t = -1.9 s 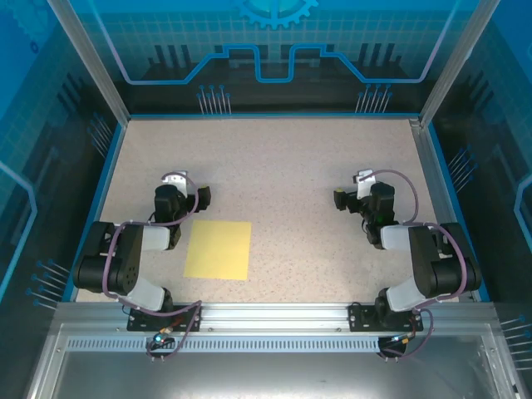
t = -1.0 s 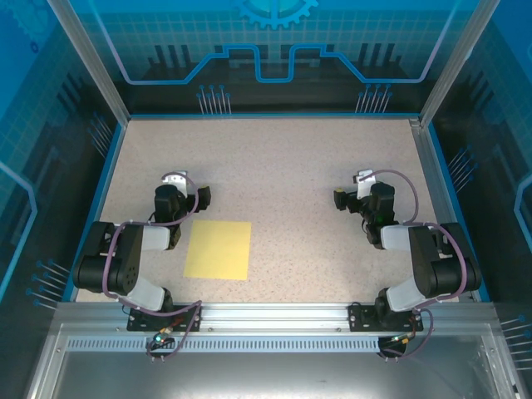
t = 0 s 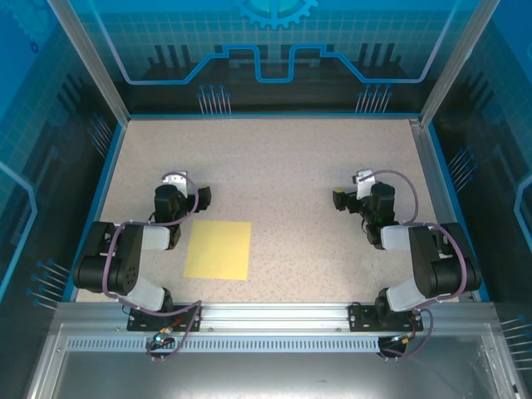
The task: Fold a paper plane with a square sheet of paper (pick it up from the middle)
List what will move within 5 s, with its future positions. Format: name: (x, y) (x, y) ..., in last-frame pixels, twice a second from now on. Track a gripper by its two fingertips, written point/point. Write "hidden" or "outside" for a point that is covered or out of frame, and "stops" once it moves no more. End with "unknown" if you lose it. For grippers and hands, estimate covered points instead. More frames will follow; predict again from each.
yellow square paper sheet: (218, 249) (218, 249) (218, 249) (218, 249) (218, 249) (225, 249) (257, 245) (275, 239) (283, 232) (288, 228) (291, 229)
robot's left gripper: (177, 187)/(204, 187) (172, 181)/(200, 181) (168, 197)/(192, 185) (182, 216)/(203, 203) (169, 223)/(192, 208) (170, 225)/(192, 209) (181, 226)/(202, 212) (187, 227)/(207, 212) (189, 227)/(209, 213) (203, 233)/(224, 221) (233, 233)/(255, 227)
robot's right gripper: (338, 190)/(365, 184) (341, 186)/(369, 180) (314, 187)/(337, 188) (239, 234)/(257, 227) (204, 258)/(221, 249) (221, 260)/(237, 253) (264, 242)/(281, 238) (239, 244)/(254, 236) (247, 228)/(263, 225) (268, 211)/(285, 212) (294, 215)/(311, 216)

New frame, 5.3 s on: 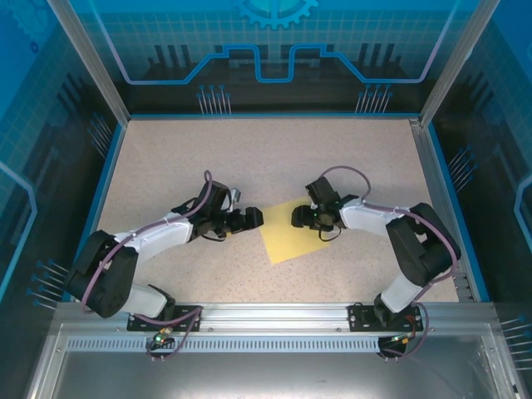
yellow square paper sheet: (293, 229) (283, 235) stops
robot's left gripper: (239, 229)/(261, 222) (245, 225)/(267, 217) (226, 220)/(250, 211) (213, 220)/(239, 212) (211, 220)/(236, 213) (208, 220)/(234, 212) (198, 216)/(224, 209) (201, 221)/(228, 215) stops
robot's right gripper: (297, 222)/(314, 224) (290, 237)/(311, 242) (280, 235)/(308, 228) (272, 246)/(299, 239) (276, 247)/(299, 233) (265, 227)/(292, 219) (264, 227)/(291, 221) (266, 234)/(293, 228) (266, 236)/(291, 230) (268, 235)/(290, 231) (268, 237)/(296, 231)

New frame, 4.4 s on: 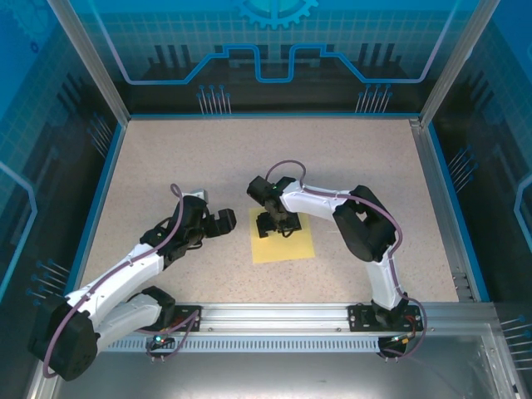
yellow square paper sheet: (281, 234) (281, 234) (281, 234) (281, 234) (281, 234) (281, 233) (280, 233) (280, 233) (278, 233) (273, 226) (274, 217)
robot's left gripper: (203, 222)/(230, 216) (204, 222)/(230, 216) (205, 221)/(231, 216) (205, 222)/(231, 217) (204, 223)/(231, 218) (205, 222)/(231, 216) (205, 222)/(231, 216) (205, 222)/(231, 216) (205, 222)/(231, 216) (205, 220)/(232, 215) (214, 222)/(239, 215)
robot's right gripper: (268, 235)/(290, 231) (267, 236)/(295, 231) (267, 238)/(294, 233) (269, 237)/(291, 234) (270, 236)/(288, 234) (267, 236)/(295, 231) (268, 239)/(294, 234) (269, 236)/(291, 233) (272, 235)/(283, 234) (267, 223)/(275, 223) (277, 214)/(284, 216)

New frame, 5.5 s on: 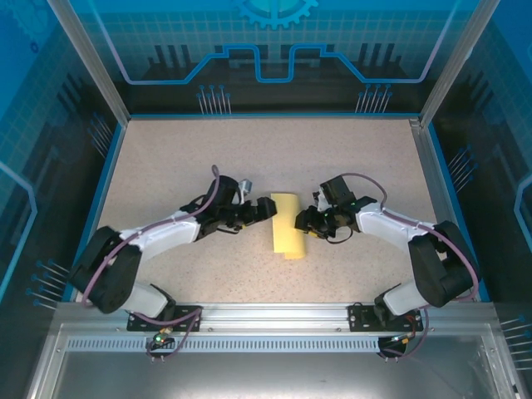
yellow square paper sheet: (288, 225) (288, 226) (290, 224) (285, 211) (279, 200) (281, 213) (282, 223) stops
robot's left gripper: (255, 219)/(276, 211) (274, 223)/(286, 218) (284, 219)/(284, 219) (279, 199)/(279, 199) (285, 203)/(285, 203) (304, 216)/(304, 216) (286, 218)/(286, 218) (277, 214)/(278, 214) (274, 219)/(276, 218) (267, 216)/(276, 214) (257, 219)/(266, 216)
robot's right gripper: (296, 227)/(305, 231) (296, 229)/(305, 233) (298, 227)/(310, 232) (309, 204)/(332, 209) (308, 205)/(331, 211) (315, 209)/(331, 217) (302, 219)/(315, 226) (289, 220)/(301, 226) (285, 222)/(296, 227) stops

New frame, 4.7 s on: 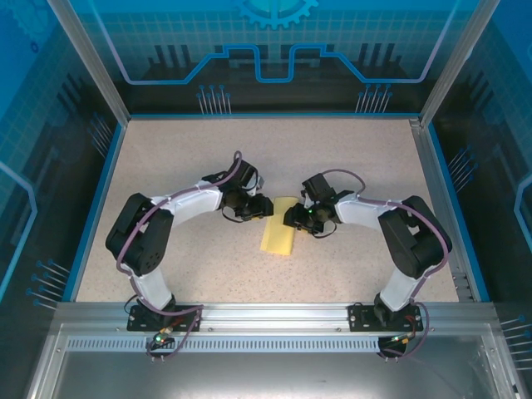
robot's left gripper: (262, 216)/(271, 214) (257, 218)/(265, 216) (258, 217)/(265, 215) (258, 218)/(265, 216) (263, 216)/(268, 214) (269, 218)/(269, 218) (271, 222)/(271, 222) stops
robot's right gripper: (286, 224)/(298, 228) (282, 222)/(297, 227) (281, 222)/(298, 227) (281, 224)/(298, 227) (282, 224)/(298, 228) (282, 224)/(298, 228) (282, 224)/(298, 228) (281, 219)/(296, 222) (277, 219)/(277, 219) (286, 232)/(286, 232) (287, 233)/(287, 233)

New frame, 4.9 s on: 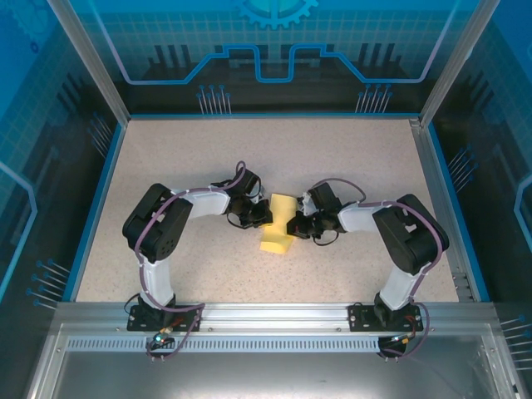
robot's right gripper: (286, 233)/(286, 233) (280, 235)/(281, 235) (282, 240)/(283, 240) (278, 239)/(279, 240) (282, 245)/(283, 245) (281, 252)/(282, 252) (277, 248)/(278, 248) (275, 252)/(276, 253) (278, 227)/(280, 228) (285, 230)/(286, 231) (287, 215)/(289, 216)

